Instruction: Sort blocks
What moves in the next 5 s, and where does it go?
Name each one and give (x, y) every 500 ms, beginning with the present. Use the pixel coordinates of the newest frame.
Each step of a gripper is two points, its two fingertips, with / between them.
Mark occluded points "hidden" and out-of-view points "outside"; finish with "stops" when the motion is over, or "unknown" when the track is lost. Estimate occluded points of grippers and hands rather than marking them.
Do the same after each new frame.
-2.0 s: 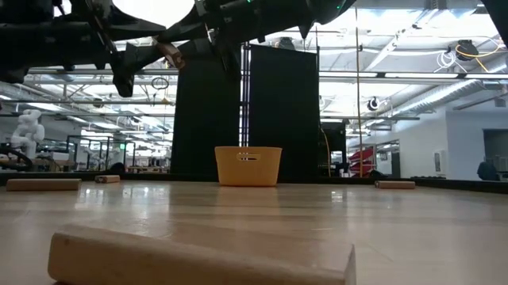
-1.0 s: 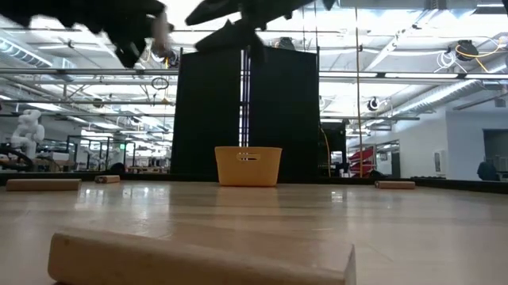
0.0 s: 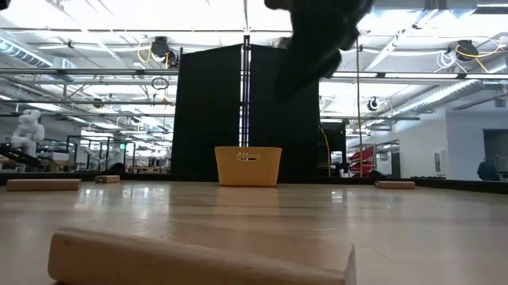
wooden block: (44, 184) (44, 184) (44, 184) (44, 184) (44, 184) (44, 184) (45, 184) (69, 172) (42, 98) (9, 26) hidden
robot's left gripper: outside outside outside outside (57, 138)/(48, 137) (41, 181)/(33, 183) (39, 193)/(33, 196) (56, 184)/(54, 185) (81, 121)/(77, 115) outside outside
robot's right gripper: (274, 88)/(276, 96) (293, 113)/(294, 120) (282, 106)/(283, 113) (262, 109)/(265, 113) (248, 115)/(254, 119) (244, 146)/(250, 146) stops

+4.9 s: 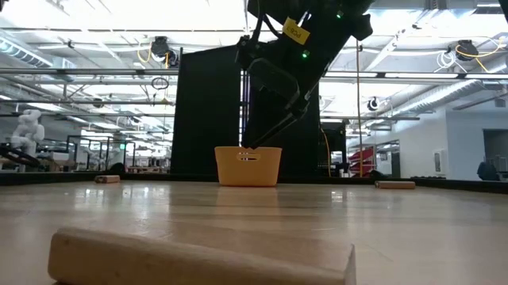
robot's left gripper: outside outside outside outside (15, 109)/(17, 108) (105, 120)/(113, 121) (187, 103)/(193, 97) (187, 107)/(192, 101) stops
robot's right gripper: (244, 146)/(250, 146) (243, 145)/(248, 145) (243, 145)/(248, 145) (242, 145)/(248, 145) (240, 144)/(246, 143) (240, 143)/(246, 143) (328, 159)/(326, 153) (393, 179)/(386, 175) (393, 180)/(387, 177) (393, 188)/(387, 186) (390, 189)/(387, 188)

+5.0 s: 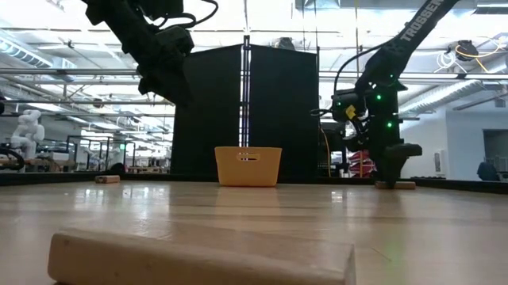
wooden block: (395, 185) (377, 165) (358, 145) (322, 105) (285, 65) (249, 25) (246, 28) (222, 29) (168, 25) (121, 21) hidden
robot's left gripper: (187, 107)/(191, 102) (194, 101)/(198, 96) (224, 53)/(226, 46) (236, 44)/(237, 32) (246, 63)/(246, 55) (250, 46)/(252, 28) (252, 44)/(254, 27) (252, 43)/(253, 38) (235, 38)/(236, 32) (93, 18)/(95, 2) outside
robot's right gripper: (390, 189)/(387, 188) (389, 182)/(387, 181) (354, 145)/(352, 146) (281, 48)/(279, 51) (258, 14)/(256, 18) (246, 12)/(246, 15) (240, 18)/(241, 22) (240, 22)/(241, 28) (258, 27)/(259, 40) (265, 58)/(265, 69) (264, 74)/(263, 83)

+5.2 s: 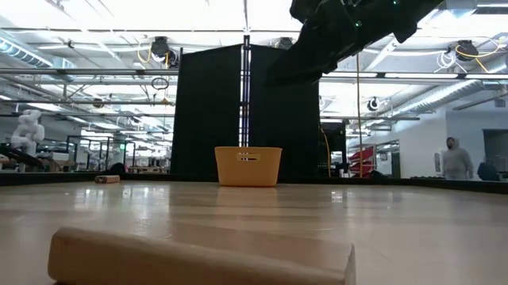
wooden block: (202, 260) (202, 260) (202, 260) (202, 260) (202, 260) (202, 260) (202, 260) (202, 260) (195, 228) (177, 149) (159, 70)
robot's left gripper: outside outside outside outside (110, 46)/(75, 9) (39, 26)/outside (65, 13)/outside (76, 1)/outside (77, 3)/outside (77, 4)/outside (98, 8)/outside
robot's right gripper: (265, 74)/(263, 83) (264, 74)/(263, 83) (264, 74)/(263, 83) (263, 43)/(260, 60) outside/(296, 7) outside/(214, 15) (162, 64)/(200, 96) (160, 147)/(208, 160) (101, 183)/(177, 191) outside (150, 209)/(161, 206)

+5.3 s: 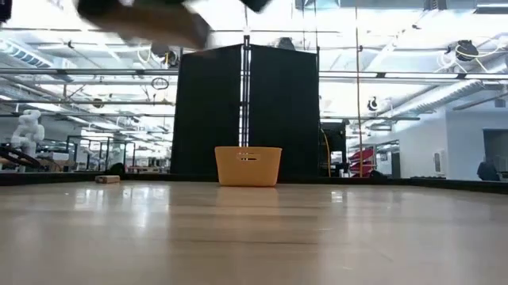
robot's right gripper: (116, 31)/(126, 37) outside outside outside outside outside outside outside outside outside outside

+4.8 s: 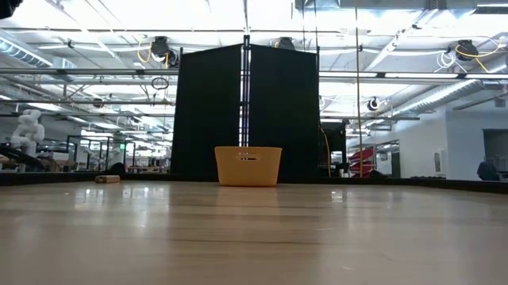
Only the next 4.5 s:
wooden block: (107, 179) (107, 179) (107, 179) (107, 179) (107, 179) (107, 179) (107, 179) (111, 179) (102, 155) (116, 72)
robot's left gripper: outside (11, 119)/outside (105, 150)/(112, 145) (107, 169)/(117, 169) (111, 168)/(122, 170) (106, 169)/(119, 172) (102, 176)/(115, 178) (106, 180)/(112, 182) (94, 157)/(100, 158) (118, 72)/(123, 64)
robot's right gripper: outside outside (138, 95)/(153, 105) (155, 129)/(164, 142) (168, 134)/(170, 148) (208, 160)/(203, 170) (234, 170)/(221, 178) (244, 175)/(229, 181) (255, 179)/(240, 186) (238, 173)/(223, 178)

